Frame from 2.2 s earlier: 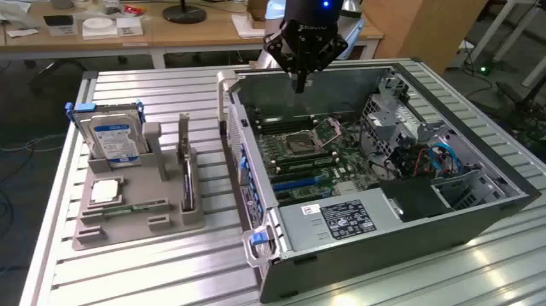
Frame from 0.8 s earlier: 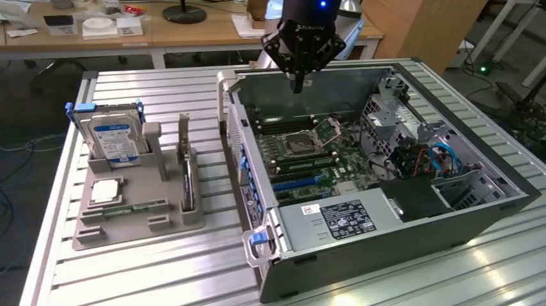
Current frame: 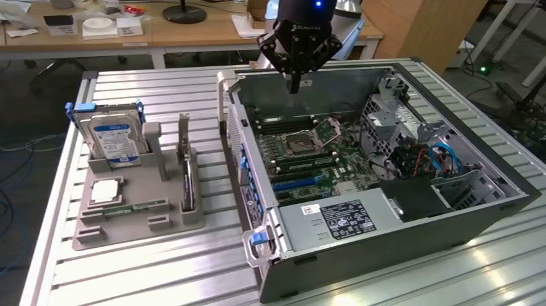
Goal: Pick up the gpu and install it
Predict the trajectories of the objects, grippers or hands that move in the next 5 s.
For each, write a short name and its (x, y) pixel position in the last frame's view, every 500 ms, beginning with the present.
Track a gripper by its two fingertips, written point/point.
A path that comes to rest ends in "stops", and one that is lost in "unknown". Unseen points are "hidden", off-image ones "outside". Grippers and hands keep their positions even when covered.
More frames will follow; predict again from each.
gripper: (291, 91)/(291, 91) (288, 91)/(288, 91) (284, 92)/(284, 92) (281, 92)/(281, 92) (278, 92)/(278, 92) (275, 93)/(275, 93) (272, 93)/(272, 93) (270, 93)/(270, 93) (267, 94)/(267, 94) (264, 94)/(264, 94) (261, 94)/(261, 94)

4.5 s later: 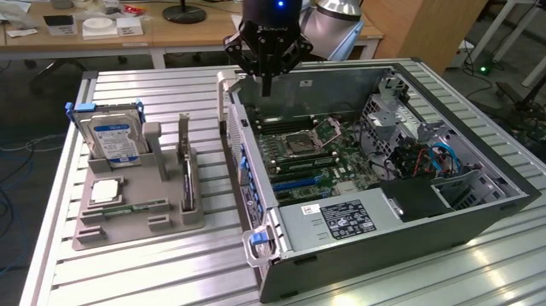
gripper: (264, 94)/(264, 94) (261, 94)/(261, 94) (259, 94)/(259, 95) (257, 95)/(257, 95) (254, 95)/(254, 95) (252, 95)/(252, 95) (250, 96)/(250, 96) (247, 96)/(247, 96) (244, 96)/(244, 96) (240, 97)/(240, 97) (237, 97)/(237, 97)

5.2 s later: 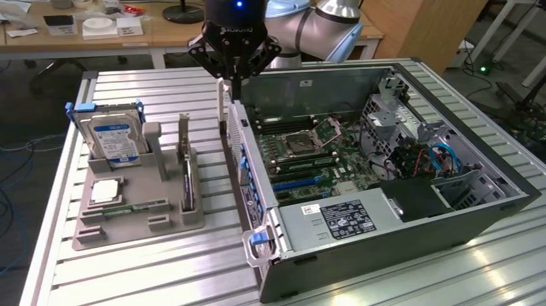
gripper: (235, 97)/(235, 97) (232, 98)/(232, 98) (229, 98)/(229, 98) (226, 98)/(226, 98) (222, 99)/(222, 99) (219, 99)/(219, 99) (216, 100)/(216, 100) (213, 100)/(213, 100) (209, 101)/(209, 101) (205, 101)/(204, 101) (200, 102)/(200, 102)

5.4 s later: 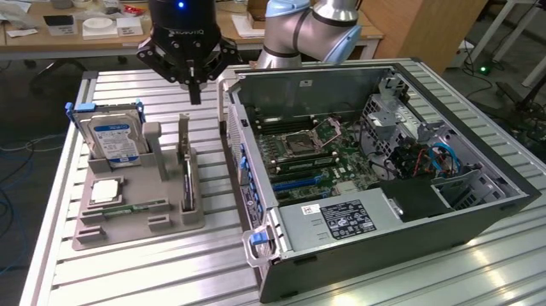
gripper: (196, 102)/(195, 102) (190, 103)/(190, 103) (185, 103)/(185, 103) (179, 104)/(179, 104) (178, 104)/(178, 104) (178, 104)/(178, 104) (178, 104)/(178, 104) (182, 104)/(173, 105) (187, 103)/(168, 105) (194, 102)/(160, 104) (196, 100)/(158, 103)

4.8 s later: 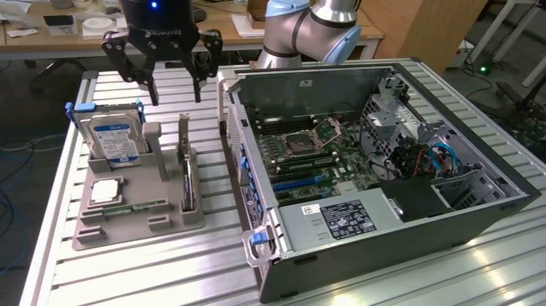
gripper: (196, 100)/(158, 103) (196, 101)/(158, 105) (196, 105)/(159, 109) (196, 107)/(159, 111) (196, 109)/(159, 113) (197, 111)/(159, 115) (197, 113)/(160, 117) (197, 118)/(161, 122) (198, 122)/(162, 126) (198, 126)/(163, 130) (199, 130)/(164, 134)

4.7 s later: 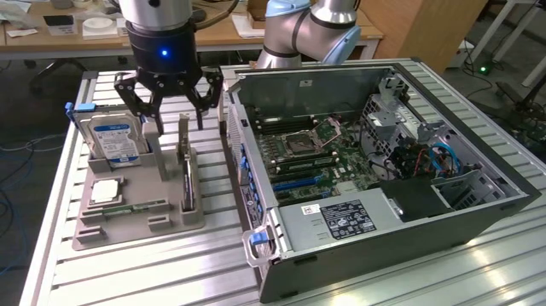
gripper: (198, 128)/(163, 132) (199, 132)/(164, 136) (199, 136)/(165, 140) (200, 140)/(166, 144) (200, 144)/(167, 148) (201, 147)/(167, 151) (201, 149)/(168, 152) (202, 153)/(169, 155) (201, 156)/(169, 160) (202, 158)/(170, 162) (202, 161)/(170, 165)

